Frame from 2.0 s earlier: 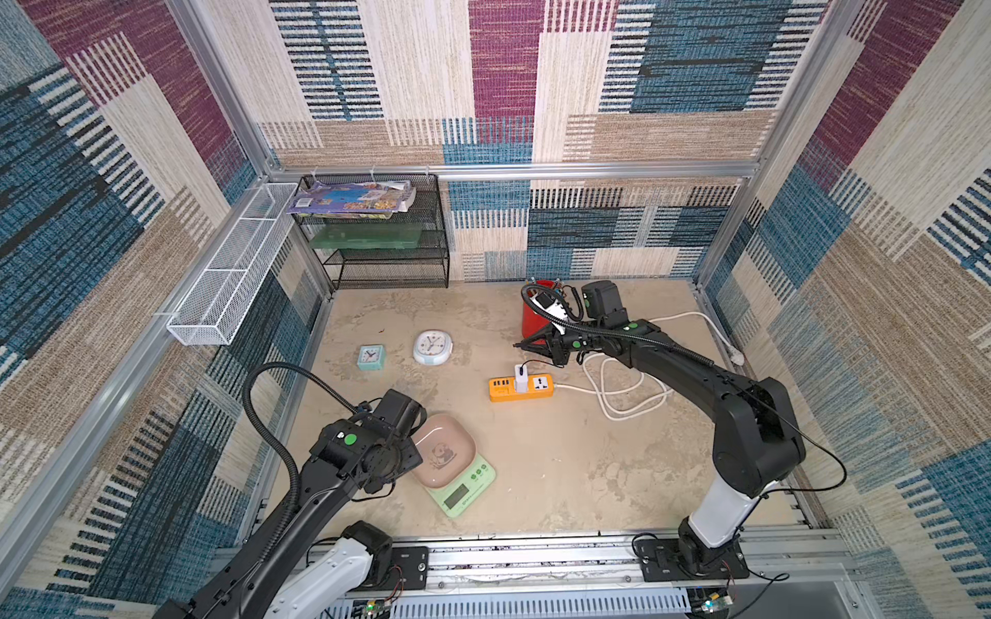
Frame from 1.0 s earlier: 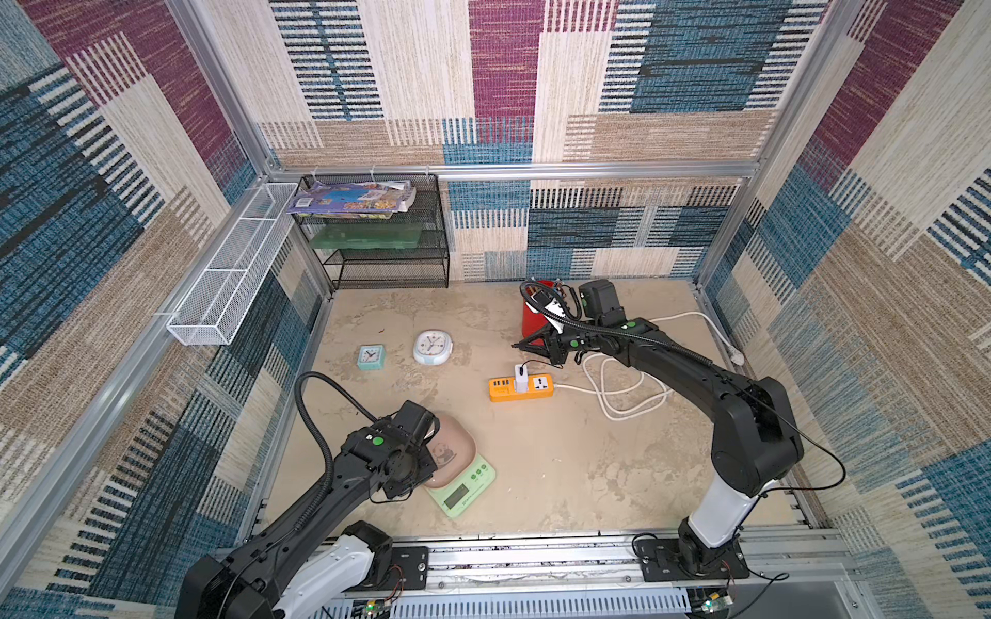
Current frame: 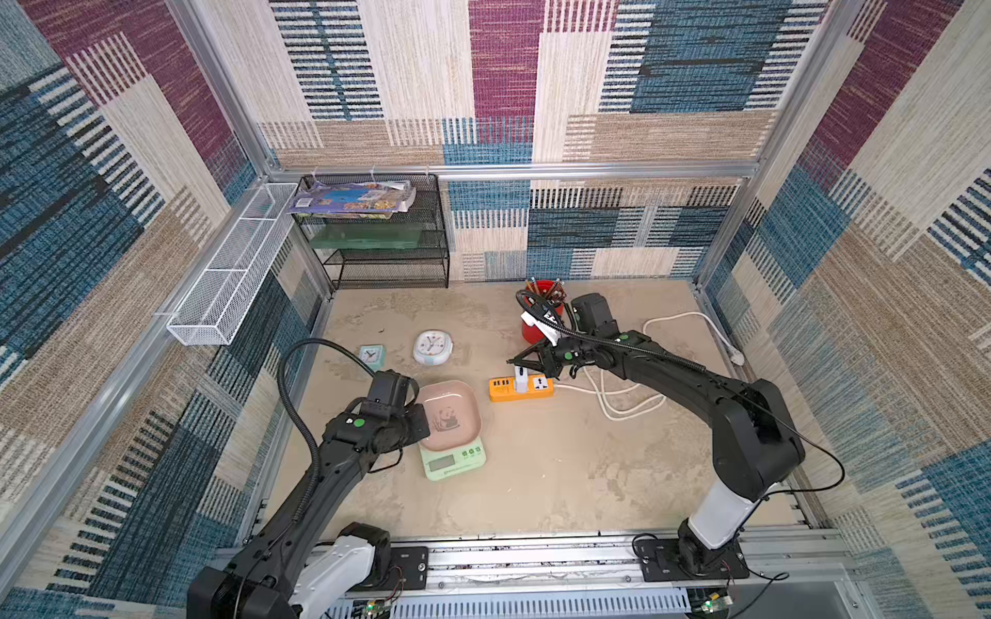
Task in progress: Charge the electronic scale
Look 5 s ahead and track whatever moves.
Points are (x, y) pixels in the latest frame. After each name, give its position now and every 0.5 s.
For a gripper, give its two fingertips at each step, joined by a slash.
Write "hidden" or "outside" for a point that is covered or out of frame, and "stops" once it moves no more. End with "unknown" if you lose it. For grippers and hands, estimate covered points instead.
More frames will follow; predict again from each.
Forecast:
green scale with pink tray: (449, 429) (460, 392) (461, 375) (455, 359) stops
robot's left gripper: (417, 426)/(418, 426) (431, 387)/(432, 387) (433, 374)/(433, 374) (424, 354)/(425, 354) (428, 350)/(429, 350) stops

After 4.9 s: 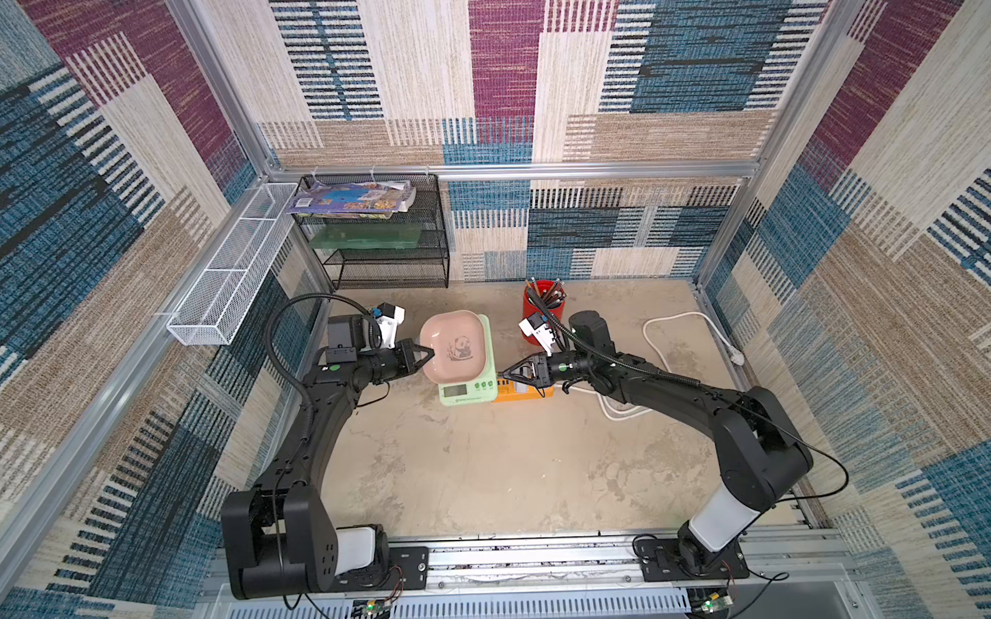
green scale with pink tray: (460, 356) (463, 359) (469, 366) (471, 375) (465, 387) (459, 398) (459, 400) stops
robot's left gripper: (433, 353)/(434, 353) (436, 355)/(436, 355) (442, 366)/(443, 365) (443, 372)/(444, 372) (433, 387)/(434, 386) (430, 395)/(430, 395) (430, 396)/(431, 395) (434, 398)/(435, 397) (438, 399)/(439, 399) (423, 390)/(442, 383) (396, 353)/(428, 346)
robot's right gripper: (504, 375)/(504, 375) (503, 378)/(504, 378) (513, 374)/(521, 369) (525, 369)/(536, 362) (542, 356)/(555, 350) (545, 352)/(558, 347) (547, 352)/(561, 348) (548, 353)/(561, 349) (551, 353)/(565, 349) (562, 348)/(581, 344) (603, 322)/(632, 323)

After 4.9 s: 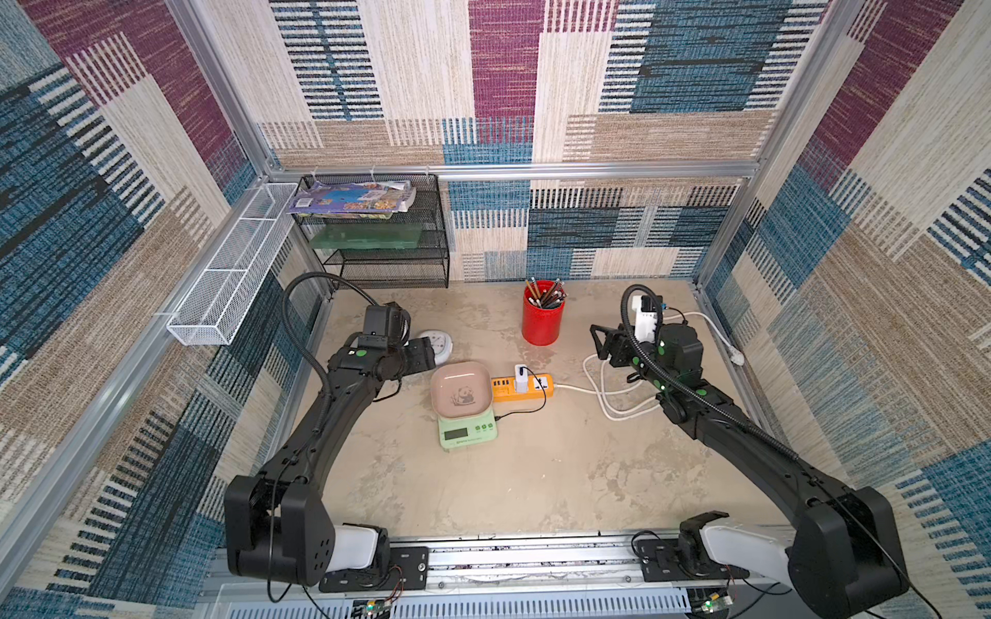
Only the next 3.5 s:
robot's left gripper: (403, 360)/(433, 353) (354, 353)/(398, 340) (338, 383)/(380, 371) (355, 386)/(395, 378) (371, 381)/(408, 377) (370, 373)/(408, 368) (369, 374)/(407, 370) (370, 387)/(409, 383)
robot's right gripper: (593, 327)/(619, 326) (646, 309)/(681, 322) (673, 340)/(709, 360) (658, 357)/(695, 368) (646, 358)/(683, 363) (644, 356)/(681, 360) (644, 355)/(681, 359) (645, 369)/(683, 372)

